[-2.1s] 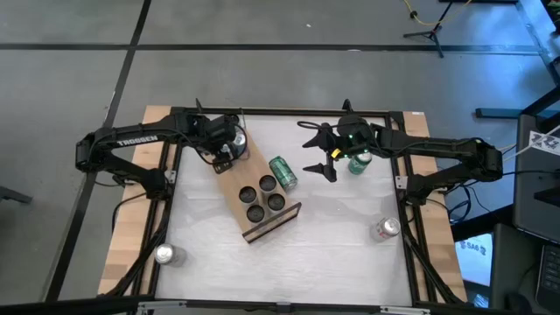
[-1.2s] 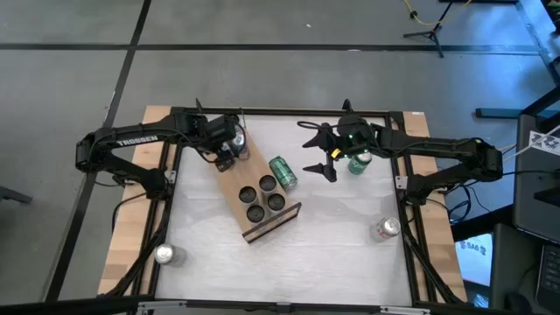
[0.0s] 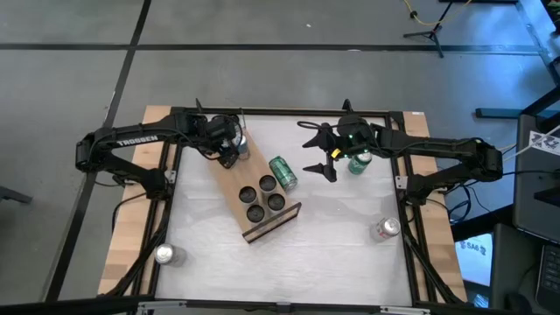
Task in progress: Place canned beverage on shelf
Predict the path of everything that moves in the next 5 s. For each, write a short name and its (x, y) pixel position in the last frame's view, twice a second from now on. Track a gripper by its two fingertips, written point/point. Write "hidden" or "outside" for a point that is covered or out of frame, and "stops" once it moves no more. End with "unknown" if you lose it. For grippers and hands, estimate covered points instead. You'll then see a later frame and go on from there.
robot's left gripper: (218, 144)/(230, 154) (219, 145)/(229, 153) (220, 144)/(228, 154) (221, 143)/(227, 154) (221, 142)/(227, 155) (220, 140)/(227, 154) (219, 140)/(228, 154) (216, 138)/(225, 152) (211, 137)/(220, 152) (211, 148)/(217, 163) (217, 141)/(221, 158)

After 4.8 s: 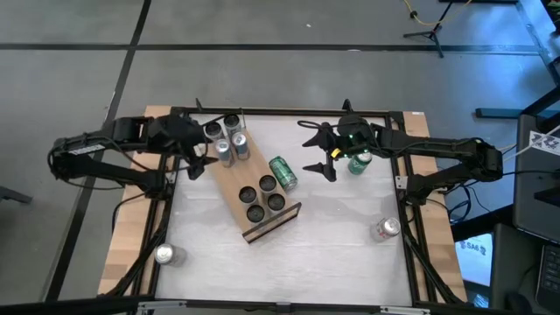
robot's right gripper: (303, 168)/(303, 147) (302, 165)/(304, 143) (301, 165)/(304, 146) (293, 166)/(303, 152) (289, 170)/(300, 158) (284, 179)/(295, 165) (284, 179)/(296, 165) (289, 173)/(301, 159) (283, 169)/(293, 153) (280, 171)/(290, 156) (283, 169)/(291, 158)

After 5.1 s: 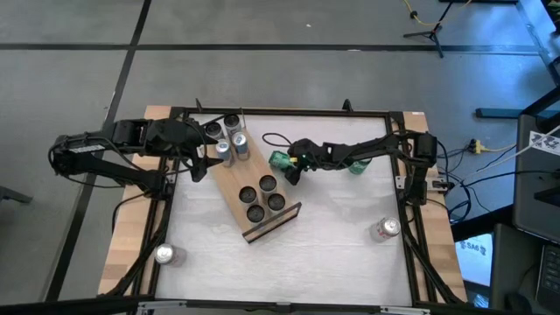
green soda can: (284, 162) (285, 164) (289, 142) (287, 144) (286, 147) (288, 154) (290, 161) (290, 162) (290, 164) stops
robot's left gripper: (219, 143)/(224, 160) (220, 142)/(225, 159) (224, 138)/(229, 155) (240, 126)/(245, 145) (249, 128)/(253, 148) (264, 138)/(265, 159) (272, 146)/(272, 167) (274, 147)/(273, 168) (282, 155)/(280, 175) (283, 158)/(279, 178) (284, 155)/(280, 181)
robot's right gripper: (283, 170)/(291, 158) (283, 171)/(291, 160) (287, 150)/(294, 139) (285, 154)/(287, 142) (285, 154)/(286, 142) (289, 164)/(285, 153) (292, 170)/(287, 159) (292, 170)/(287, 159) (294, 176)/(287, 165) stops

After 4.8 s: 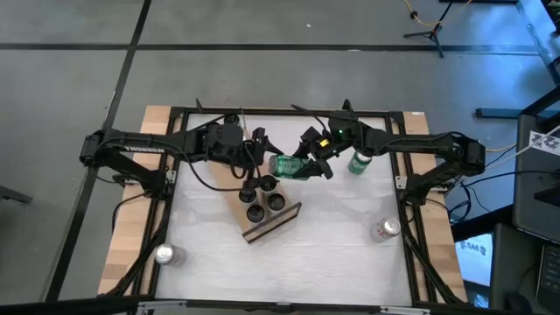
green soda can: (290, 167) (291, 167) (292, 169) (297, 176) (300, 178) (301, 177) (301, 177) (301, 178) (300, 179) (297, 178) (286, 170)
robot's left gripper: (284, 155)/(280, 180) (288, 157)/(284, 183) (290, 155)/(287, 181) (294, 162)/(288, 190) (294, 164)/(288, 191) (297, 164)/(291, 193) (297, 165)/(292, 191) (296, 167)/(292, 188) (296, 168)/(292, 189) (296, 168)/(292, 189) (281, 158)/(279, 179)
robot's right gripper: (292, 174)/(287, 164) (293, 174)/(287, 164) (293, 174)/(288, 167) (298, 178)/(295, 177) (305, 179)/(297, 179) (303, 177)/(297, 179) (303, 177)/(297, 179) (303, 177)/(297, 179) (300, 175)/(295, 178) (299, 173)/(294, 176) (302, 151)/(294, 153)

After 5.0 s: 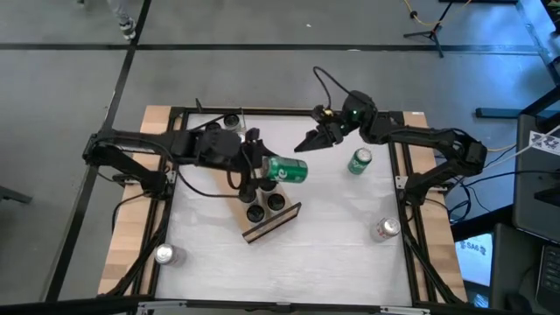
green soda can: (284, 169) (256, 154) (237, 161) (224, 167) (228, 170) (230, 172) stops
robot's left gripper: (279, 158)/(278, 178) (244, 140)/(249, 159) (215, 152)/(225, 165) (213, 166)/(225, 178) (219, 174)/(231, 184) (221, 173)/(233, 182) (221, 170)/(235, 180) stops

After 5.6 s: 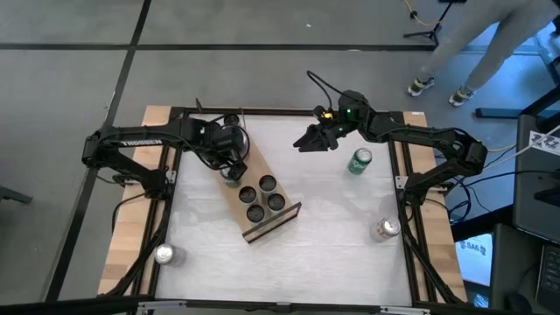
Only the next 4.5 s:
robot's left gripper: (225, 160)/(241, 173) (223, 163)/(236, 181) (207, 180)/(218, 196) (216, 192)/(224, 202) (220, 190)/(225, 196) (227, 185)/(228, 185) (235, 177)/(235, 177) (234, 180)/(234, 180) (230, 184)/(230, 184) (227, 180)/(227, 180)
robot's right gripper: (299, 149)/(294, 146) (299, 149)/(294, 146) (297, 147)/(293, 144) (297, 146)/(293, 143) (297, 147)/(293, 143) (297, 147)/(293, 143) (297, 147)/(293, 143) (297, 147)/(293, 143) (291, 170)/(288, 156) (287, 173)/(291, 154)

